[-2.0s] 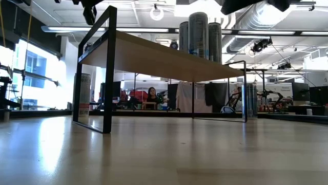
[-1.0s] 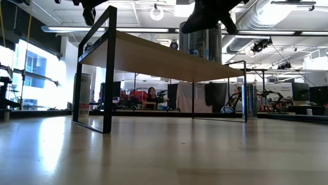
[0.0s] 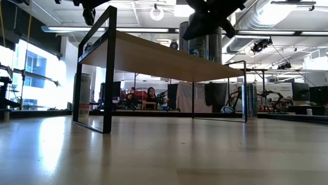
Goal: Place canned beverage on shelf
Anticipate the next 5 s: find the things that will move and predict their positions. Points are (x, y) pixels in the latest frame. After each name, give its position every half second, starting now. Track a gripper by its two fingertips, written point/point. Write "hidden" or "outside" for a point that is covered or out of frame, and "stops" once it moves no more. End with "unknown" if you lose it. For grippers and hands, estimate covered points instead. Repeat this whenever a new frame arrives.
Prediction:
robot's right gripper: (184, 38)/(184, 38) (187, 38)/(187, 38) (189, 40)/(189, 40) (191, 40)/(191, 40) (192, 42)/(192, 42) (192, 42)/(192, 42) (192, 44)/(192, 44) (184, 34)/(184, 34) outside outside outside

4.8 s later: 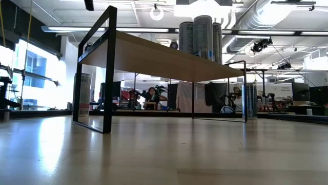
robot's left gripper: outside outside outside outside outside (89, 25)/(101, 22) (80, 51)/(93, 52) (75, 64)/(90, 64) (75, 68)/(89, 69) (74, 74)/(89, 75) (74, 75)/(88, 77)
robot's right gripper: outside outside outside outside outside outside outside/(207, 4) outside/(206, 9) outside/(204, 13) stops

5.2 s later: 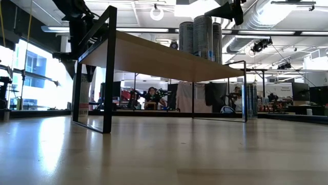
white can with red band: (82, 95) (83, 95) (83, 95) (84, 95) (84, 95) (85, 93) (88, 84) (94, 59) (100, 31) hidden hidden
robot's left gripper: (74, 75)/(88, 77) (69, 80)/(84, 82) (76, 79)/(91, 80) (76, 80)/(91, 80) (78, 80)/(90, 80) (78, 80)/(90, 80) (78, 79)/(89, 80) (90, 50)/(100, 46) (97, 17)/(102, 5) outside outside
robot's right gripper: outside/(204, 13) outside/(204, 13) outside/(204, 13) outside/(204, 13) outside/(204, 13) outside/(204, 13) outside/(204, 13) outside/(204, 14) outside/(202, 2) outside outside

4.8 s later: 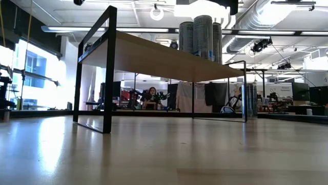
white can with red band: hidden hidden hidden hidden hidden hidden hidden hidden (149, 7) (134, 13) (124, 13)
robot's left gripper: outside outside outside outside outside outside outside outside outside (135, 1)/outside (126, 7)/outside

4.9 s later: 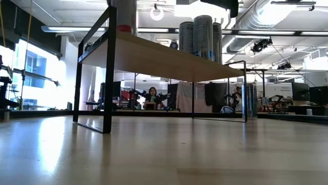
robot's left gripper: (130, 5)/outside (125, 7)/outside (126, 8)/outside (128, 8)/outside (127, 8)/outside (127, 9)/outside (128, 11)/outside (132, 9)/outside stops

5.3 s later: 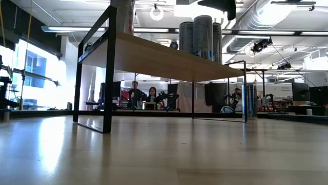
robot's left gripper: (135, 9)/outside outside outside outside outside outside outside (116, 3)/outside (116, 4)/outside (117, 1)/outside outside

